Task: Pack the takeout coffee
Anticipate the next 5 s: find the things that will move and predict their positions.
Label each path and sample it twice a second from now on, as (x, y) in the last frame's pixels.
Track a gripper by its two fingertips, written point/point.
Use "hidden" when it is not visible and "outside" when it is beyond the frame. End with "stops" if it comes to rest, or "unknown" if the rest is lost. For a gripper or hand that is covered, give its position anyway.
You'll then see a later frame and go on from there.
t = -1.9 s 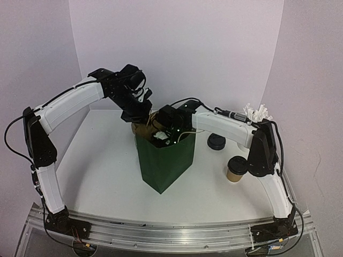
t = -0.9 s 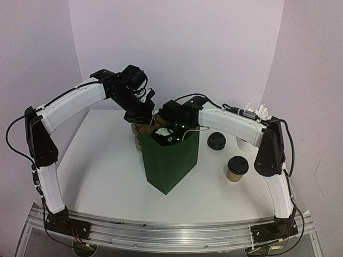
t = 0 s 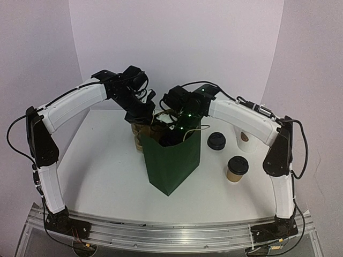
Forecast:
green paper bag: (171, 151) (171, 151) (171, 150) (171, 144) (175, 140) (178, 143) (178, 142) (180, 142) stops
robot's left gripper: (154, 125)/(154, 125) (154, 125)/(154, 125) (154, 125)/(154, 125) (156, 121)/(156, 121) (160, 119)/(161, 119) (163, 121)/(163, 121) (164, 120)/(164, 120) stops
robot's right gripper: (164, 154)/(178, 142) (164, 146)/(179, 134) (162, 132)/(178, 119) (190, 91)/(212, 85) (236, 120)/(259, 122) (238, 141)/(260, 147) (231, 154)/(252, 162) (229, 158)/(249, 165) (229, 159)/(249, 166) stops

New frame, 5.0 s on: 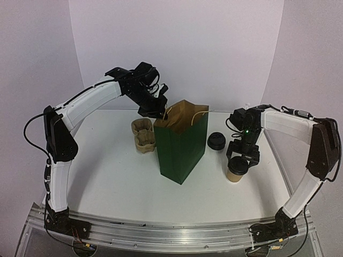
green paper bag: (181, 141) (181, 141) (181, 141) (181, 141) (182, 140) (183, 140) (183, 140) (182, 139) (180, 137) (182, 136) (188, 139)
brown coffee cup with black lid: (237, 169) (237, 169) (237, 169) (237, 169) (237, 168) (236, 168) (236, 168) (236, 160) (234, 126) (229, 96) (222, 94)
robot's left gripper: (166, 118)/(166, 118) (166, 118)/(166, 118) (166, 118)/(166, 118) (166, 119)/(166, 119) (167, 118)/(167, 118) (167, 118)/(168, 118) (167, 118)/(168, 118) (167, 117)/(167, 117) (167, 117)/(167, 117) (164, 112)/(164, 112) (175, 118)/(175, 118)
robot's right gripper: (230, 161)/(248, 167) (231, 161)/(248, 167) (230, 161)/(248, 167) (228, 161)/(248, 167) (228, 158)/(247, 164) (229, 160)/(247, 165) (229, 161)/(246, 166) (230, 153)/(246, 157) (230, 122)/(246, 127) (229, 86)/(244, 94) (224, 85)/(238, 94)

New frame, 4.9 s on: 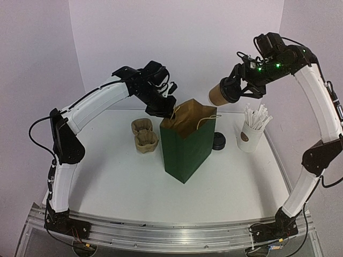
green paper bag: (188, 140) (189, 137) (191, 135) (193, 135) (192, 140) (191, 143) (192, 144) stops
brown coffee cup with black lid: (225, 92) (211, 100) (201, 109) (199, 117) (197, 119) (193, 121) (191, 127) (191, 132) (190, 136) (189, 140) (187, 146)
robot's left gripper: (173, 117)/(173, 117) (174, 116)/(175, 116) (176, 113)/(176, 113) (183, 115)/(184, 115) (180, 122)/(180, 122) (179, 123)/(179, 123) (179, 122)/(179, 122) (179, 122)/(179, 122) (178, 122)/(178, 122) (177, 124)/(177, 124) (176, 125)/(177, 125)
robot's right gripper: (225, 85)/(239, 94) (208, 94)/(222, 101) (201, 99)/(215, 106) (200, 110)/(214, 116) (195, 112)/(210, 116) (191, 118)/(206, 119) (188, 130)/(203, 129) (187, 134)/(203, 131) (188, 138)/(204, 134) (186, 144)/(202, 140) (184, 149)/(200, 144)

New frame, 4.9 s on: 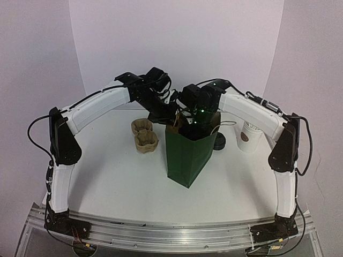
brown coffee cup with black lid: (187, 145) (187, 149) (186, 152) (186, 156) (186, 158) (186, 160) (186, 159) (186, 158) hidden hidden hidden
robot's left gripper: (176, 125)/(177, 125) (176, 124)/(176, 124) (175, 122)/(175, 122) (175, 121)/(176, 121) (178, 121)/(178, 121) (178, 121)/(178, 121) (178, 120)/(178, 120) (178, 120)/(178, 120) (179, 119)/(179, 119) (180, 116)/(180, 116) (180, 116)/(181, 116)
robot's right gripper: (184, 148)/(200, 143) (185, 156)/(201, 151) (187, 160)/(202, 154) (188, 163)/(203, 156) (189, 167)/(204, 159) (190, 170)/(206, 161) (187, 165)/(206, 156) (186, 163)/(206, 154) (187, 162)/(207, 152) stops

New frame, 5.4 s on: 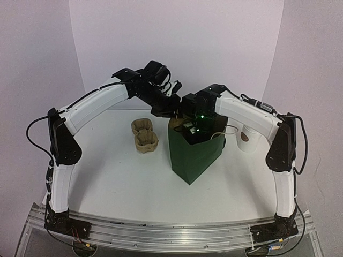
green paper bag: (197, 145) (199, 151) (196, 149) (192, 147) (191, 146) stops
robot's left gripper: (181, 118)/(181, 118) (178, 129)/(178, 129) (179, 124)/(179, 124) (176, 122)/(176, 122) (175, 122)/(175, 122) (174, 122)/(175, 122) (170, 121)/(178, 120) (170, 111)/(184, 108) (155, 96)/(170, 91) (148, 94)/(163, 88) (150, 95)/(165, 90)
robot's right gripper: (188, 160)/(208, 151) (184, 150)/(204, 142) (182, 143)/(203, 136) (182, 140)/(203, 133) (185, 133)/(206, 126) (189, 120)/(212, 114) (208, 88)/(230, 90) (233, 89)/(254, 94) (265, 99)/(282, 106) (264, 110)/(273, 116) (260, 112)/(267, 117)

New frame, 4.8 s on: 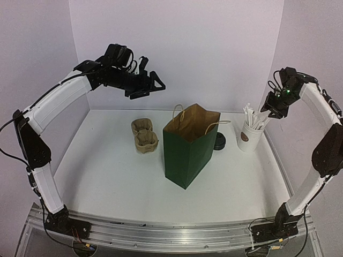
white wrapped straw: (256, 128) (256, 129) (255, 128) (260, 119) (269, 98) (270, 79) (255, 71) (245, 68) (226, 83) (212, 106) (209, 117)
robot's left gripper: (149, 93)/(164, 88) (152, 97)/(166, 92) (154, 96)/(169, 91) (154, 95)/(169, 90) (155, 95)/(169, 90) (155, 97)/(169, 92) stops
robot's right gripper: (262, 111)/(269, 115) (262, 114)/(264, 116) (263, 116)/(263, 116) (268, 106)/(268, 106) (280, 80)/(280, 80) (280, 60)/(280, 60) (269, 52)/(269, 52) (263, 45)/(263, 45) (237, 55)/(237, 55) (226, 80)/(226, 80) (223, 97)/(223, 97)

